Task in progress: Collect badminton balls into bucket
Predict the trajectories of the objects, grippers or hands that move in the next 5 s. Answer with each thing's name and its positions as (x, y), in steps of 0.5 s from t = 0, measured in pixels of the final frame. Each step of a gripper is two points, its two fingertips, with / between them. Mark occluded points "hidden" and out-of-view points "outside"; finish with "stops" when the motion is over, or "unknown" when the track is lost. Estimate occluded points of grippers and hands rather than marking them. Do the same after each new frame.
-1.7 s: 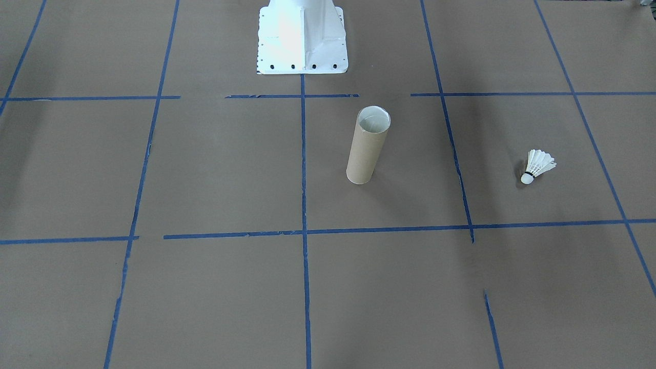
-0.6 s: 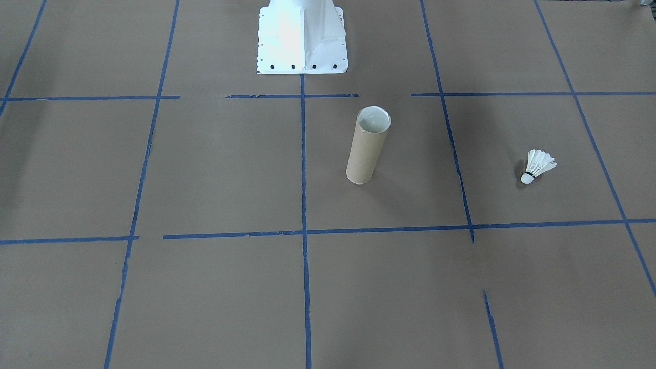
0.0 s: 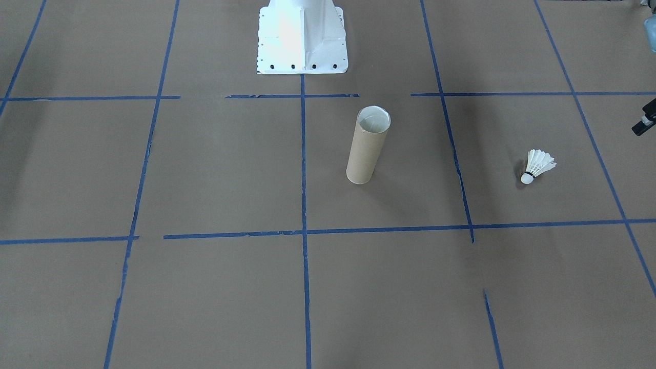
white feather shuttlecock: (537, 166) (537, 166) (537, 166) (537, 166) (537, 166) (531, 160) (524, 155) (518, 145) (514, 115) (506, 70) (479, 52)
black two-finger gripper: (636, 131)/(655, 137) (609, 137)/(635, 143) (586, 143)/(606, 148) (563, 150)/(576, 154) (541, 157)/(545, 160) (531, 154)/(535, 157) (520, 152)/(524, 154) (511, 145)/(515, 147) (506, 114)/(510, 117) (496, 68)/(500, 70) (467, 50)/(471, 52)

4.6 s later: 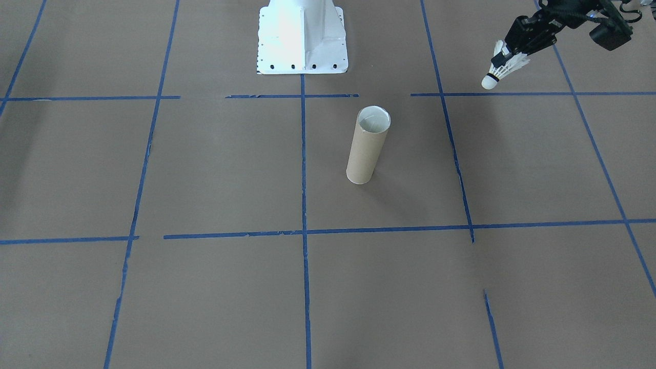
white feather shuttlecock: (505, 64) (474, 50) (443, 37) (413, 30) (393, 58) (390, 77) (387, 95) (384, 100) (381, 105) (376, 116) (374, 120)
black two-finger gripper: (494, 62)/(498, 64) (462, 48)/(467, 50) (430, 34)/(435, 36) (400, 27)/(405, 28) (378, 56)/(384, 55) (376, 76)/(383, 75) (374, 96)/(381, 94) (372, 101)/(378, 98) (369, 103)/(377, 102) (366, 101)/(380, 102) (365, 94)/(393, 98)

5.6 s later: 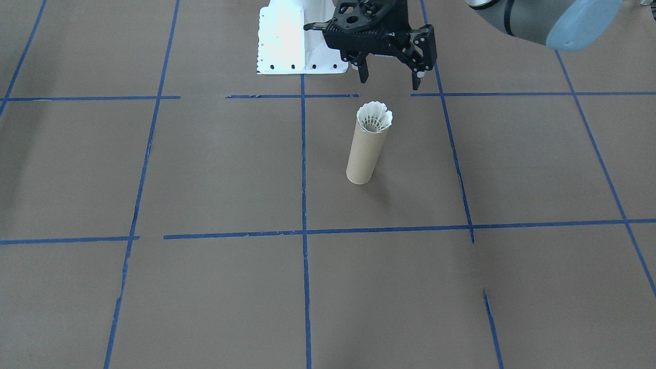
black two-finger gripper: (364, 81)/(415, 88) (452, 115)/(507, 127) (541, 148)/(600, 165) outside outside outside outside outside outside outside outside

